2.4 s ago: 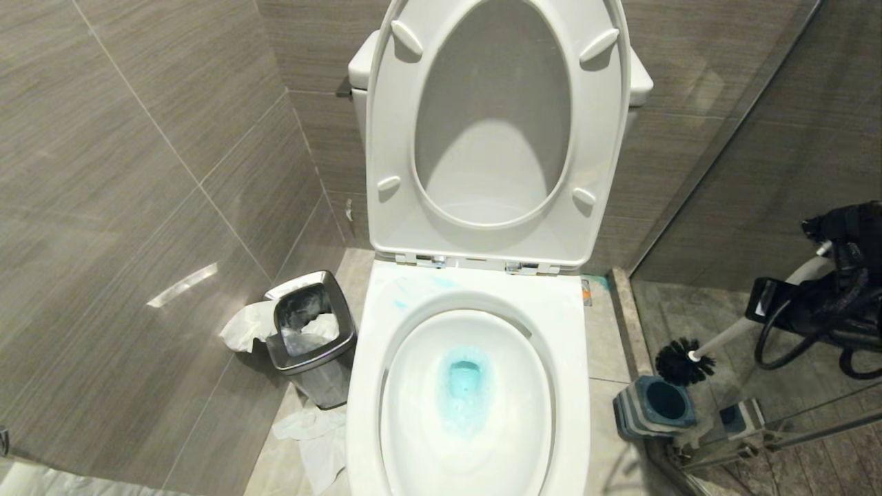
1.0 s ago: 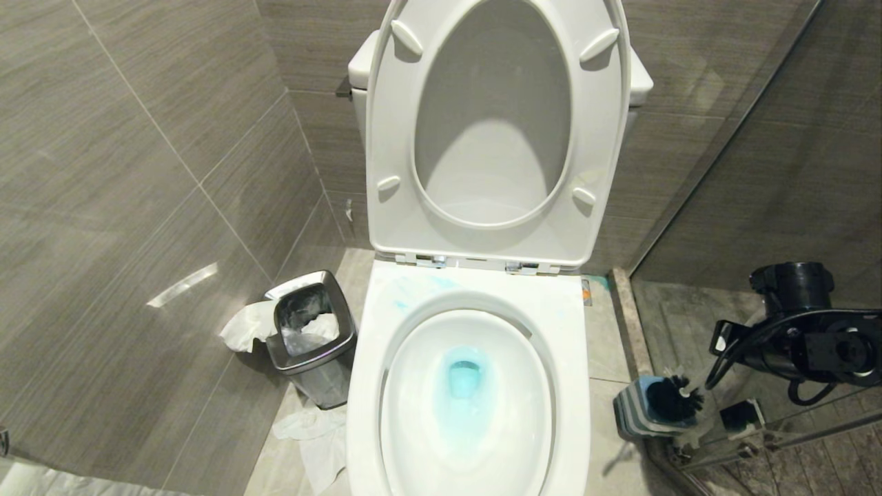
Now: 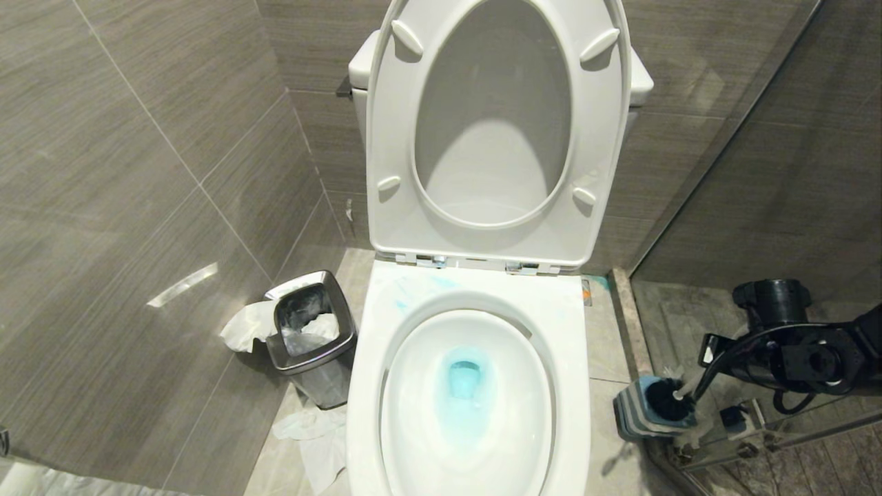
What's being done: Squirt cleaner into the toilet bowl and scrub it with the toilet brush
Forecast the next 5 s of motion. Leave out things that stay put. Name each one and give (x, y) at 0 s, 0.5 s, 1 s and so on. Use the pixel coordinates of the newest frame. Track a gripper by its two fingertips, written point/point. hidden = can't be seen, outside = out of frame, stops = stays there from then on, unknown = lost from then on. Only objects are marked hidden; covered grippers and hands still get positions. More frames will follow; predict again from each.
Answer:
robot's right gripper: (721, 361)/(730, 364) (720, 374)/(721, 375) (719, 374)/(720, 375) (724, 375)/(725, 375) (743, 314)/(745, 314) (811, 263)/(813, 264) outside outside stops

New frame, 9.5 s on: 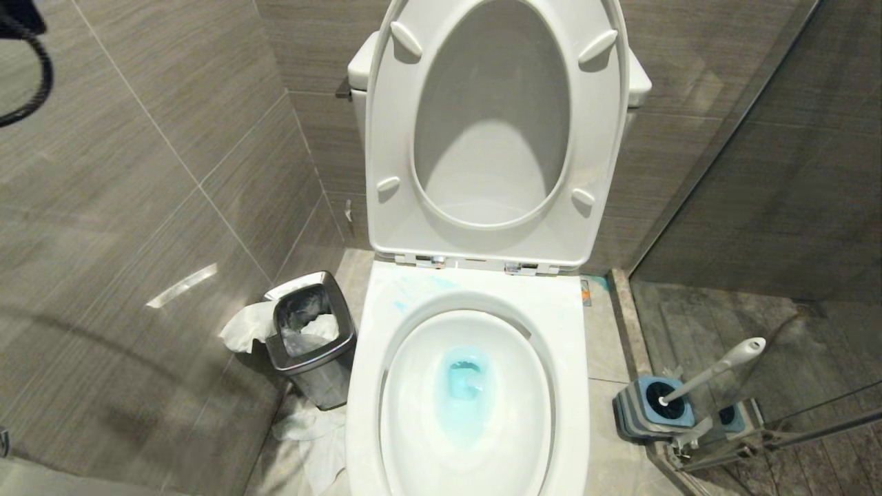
toilet brush with white handle: (708, 376) (708, 376) (708, 376) (715, 371) (730, 363) (733, 361) (734, 361) (736, 360) (743, 357) stops
white toilet lid: (495, 114) (495, 114) (495, 114) (500, 99) (512, 71) (514, 65) (514, 64) (515, 62) (521, 52) stops
white toilet seat: (493, 121) (493, 121) (493, 121) (499, 104) (510, 76) (513, 70) (513, 70) (514, 68) (520, 58) stops
metal flush lever: (343, 90) (343, 90) (343, 90) (334, 68) (315, 26) (311, 17) (311, 16) (308, 11) (300, 0) stops
robot's left gripper: outside (187, 13)/(189, 13) (240, 38)/(242, 38) (241, 27)/(243, 27) (233, 9)/(235, 9) outside outside outside outside outside outside

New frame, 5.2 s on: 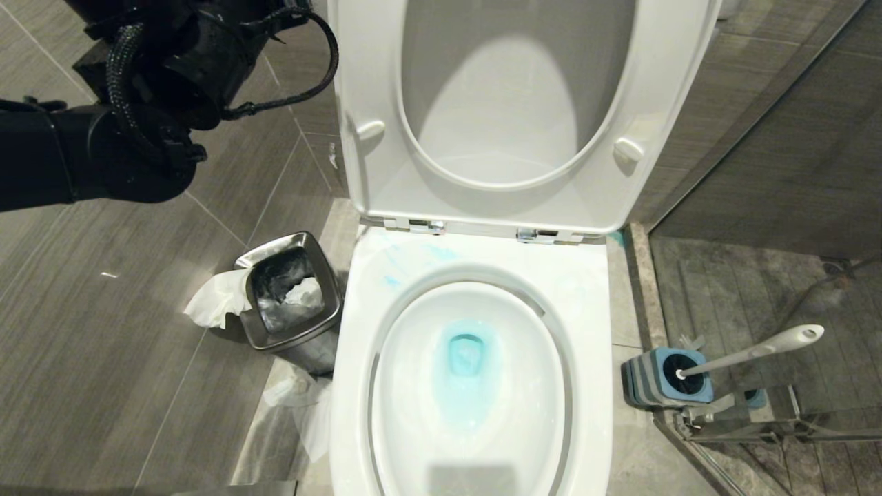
robot's left gripper: outside outside (320, 27)/(322, 26) (336, 51)/(338, 51) (342, 60)/(343, 60) (340, 58)/(342, 57) (334, 45)/(335, 45) outside outside outside outside

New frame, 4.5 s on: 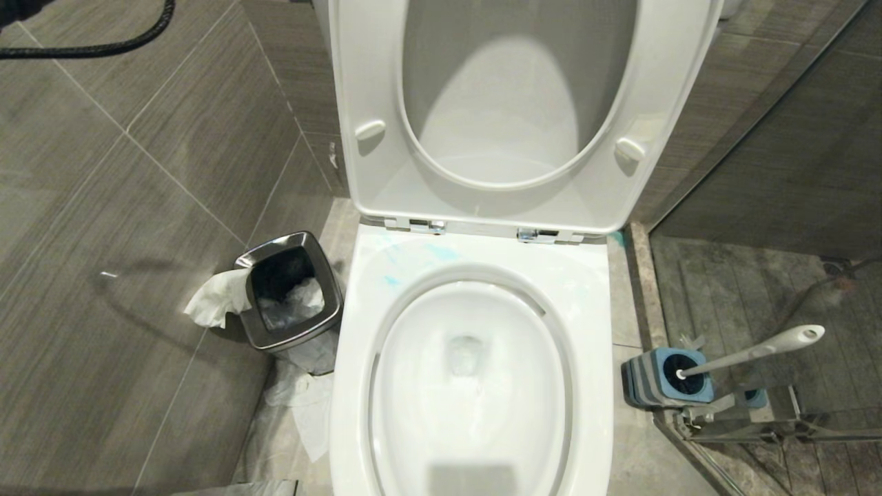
robot's left gripper: outside outside outside outside outside outside outside outside outside (365, 1)/(366, 1) (369, 14)/(369, 14)

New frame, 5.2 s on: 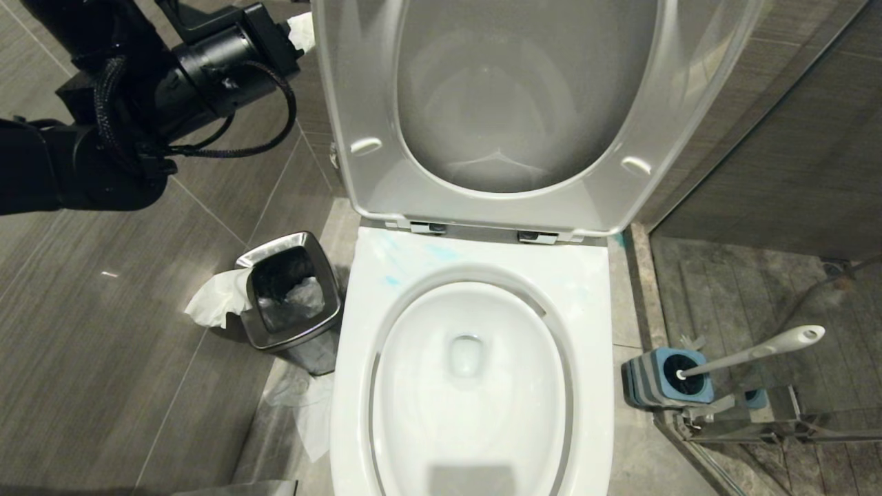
toilet brush with white handle: (743, 357) (743, 357) (743, 357) (743, 357) (743, 357) (743, 357) (743, 357) hidden (728, 364) (709, 377) (696, 386)
white toilet lid: (531, 54) (537, 59) (546, 66) (557, 84) (569, 129) (576, 214) (576, 254) (568, 288) (528, 274) (502, 272) (491, 278)
white toilet seat: (529, 61) (536, 67) (544, 79) (556, 108) (569, 194) (566, 314) (554, 380) (540, 406) (511, 379) (494, 352) (485, 342)
metal flush lever: (300, 0) hidden hidden hidden (300, 0) (300, 0) (300, 0) (302, 1) (321, 36) (341, 85) (356, 120)
robot's left gripper: (369, 19)/(369, 19) (362, 28)/(362, 27) (348, 50)/(348, 49) (340, 96)/(341, 95) (329, 145)/(330, 145) (292, 144)/(292, 143) (199, 41)/(197, 39) outside outside outside outside

